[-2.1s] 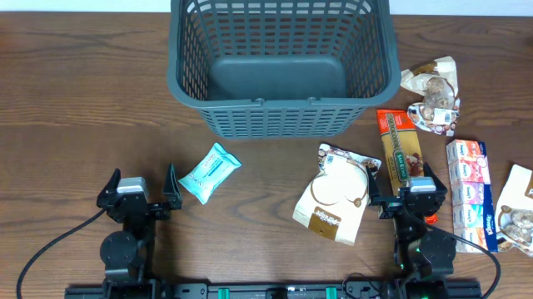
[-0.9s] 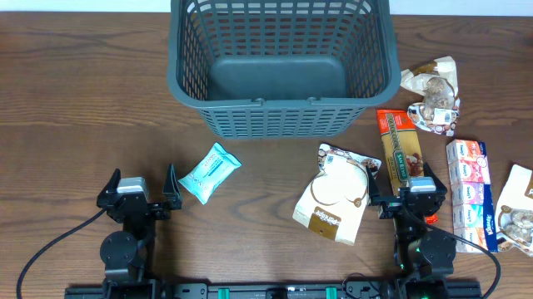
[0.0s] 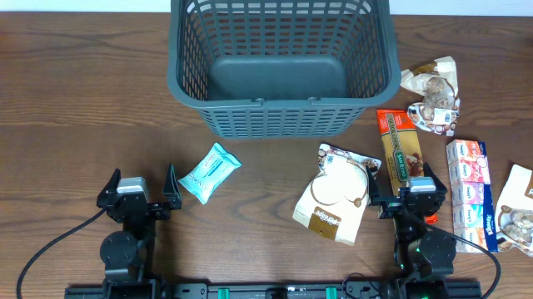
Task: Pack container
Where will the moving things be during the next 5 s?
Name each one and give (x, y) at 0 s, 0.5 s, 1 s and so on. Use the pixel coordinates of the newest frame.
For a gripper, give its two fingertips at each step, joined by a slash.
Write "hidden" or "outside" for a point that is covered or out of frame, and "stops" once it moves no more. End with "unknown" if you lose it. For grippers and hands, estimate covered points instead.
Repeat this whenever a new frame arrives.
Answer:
robot's right gripper: (374, 168)/(421, 164) (376, 177)/(419, 177) (397, 194)/(447, 196) (404, 180)/(458, 184) (422, 169)/(480, 172) (426, 148)/(474, 154) (416, 140)/(461, 139) (406, 144)/(447, 142) (396, 146)/(434, 144) (391, 156)/(427, 155) (394, 160)/(431, 158)

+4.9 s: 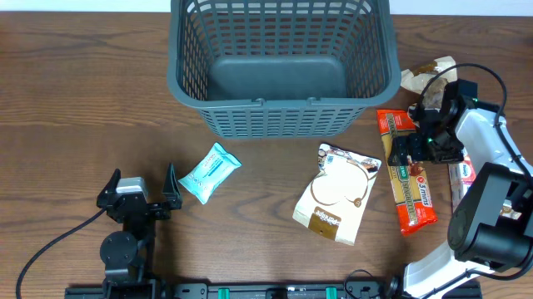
orange spaghetti packet: (406, 171) (406, 171) (406, 171) (406, 171) (407, 171) (407, 170) (408, 169) (411, 162) (432, 124) (440, 84) (400, 36)
robot's right gripper: (396, 161)/(433, 159) (382, 158)/(418, 152) (380, 166)/(416, 161) (382, 162)/(418, 159) (385, 161)/(420, 159) (396, 160)/(411, 159) (402, 159)/(406, 158) (403, 154)/(405, 154) (430, 114)/(432, 114) (461, 52)/(464, 52) (400, 5)/(402, 3)

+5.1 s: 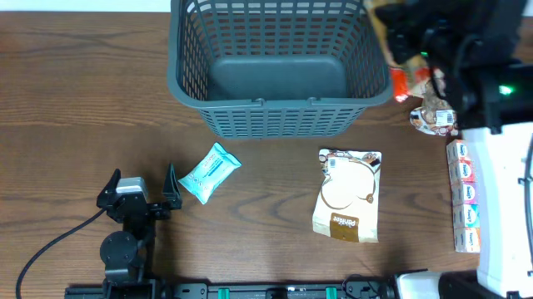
orange spaghetti packet: (391, 27) (336, 25) (307, 52) (296, 77) (289, 90) (283, 98) stops
robot's right gripper: (378, 4)/(380, 3) (326, 11)/(327, 9) (296, 48)/(296, 47) (290, 82)/(291, 81) (282, 92)/(294, 67) (301, 43)/(332, 7) (440, 15)/(495, 5) (469, 48)/(518, 44) (444, 74)/(484, 69) (428, 93)/(464, 89) (418, 102)/(452, 97)

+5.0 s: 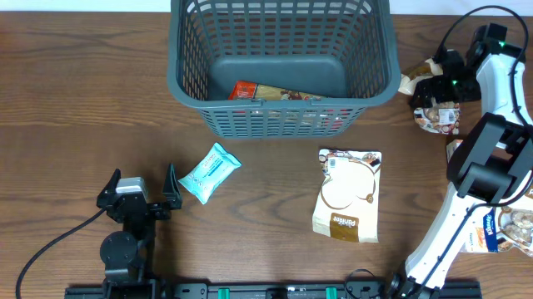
crumpled beige snack pouch: (434, 96) (434, 98) (433, 100) (434, 99) (438, 93) (459, 56) (427, 20) (334, 32) (310, 31) (310, 36) (313, 59)
robot's right gripper: (418, 102)/(452, 97) (414, 110)/(446, 106) (420, 113)/(438, 111) (424, 113)/(435, 112) (429, 107)/(435, 107) (464, 60)/(471, 59) outside (316, 47)/(320, 39) (309, 31)/(312, 23) (310, 59)/(312, 53) (307, 77)/(310, 71)

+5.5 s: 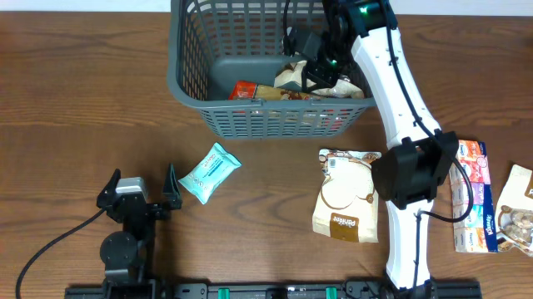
crumpled beige snack pouch: (316, 83) (312, 88) (306, 86) stops
robot's right gripper: (306, 83)/(311, 72) (301, 77)/(310, 59) (298, 63)/(313, 39) outside (507, 79)/outside (485, 132)/outside (463, 174)/(512, 196) (483, 145)/outside (471, 148)/(517, 149) (460, 180)/(500, 184) (464, 186)/(506, 192)

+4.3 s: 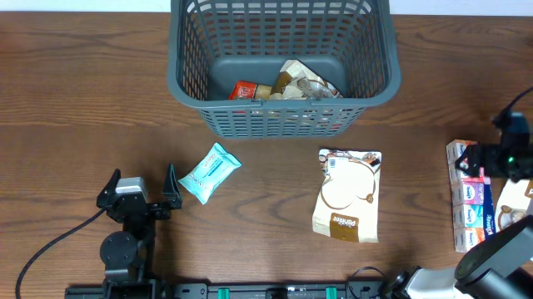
multicolour Kleenex tissue pack: (471, 196) (471, 196) (471, 196) (470, 195) (471, 194) (473, 182) (479, 127) (461, 60) (396, 44) (330, 28) (296, 34)
robot's right gripper: (465, 163)/(506, 166) (463, 187)/(504, 193) (460, 190)/(501, 196) (450, 197)/(489, 203) (465, 196)/(478, 198) (465, 189)/(478, 191) (477, 130)/(489, 132) (466, 29)/(480, 27) (374, 1)/outside (318, 23)/(327, 10) (301, 40)/(307, 29)

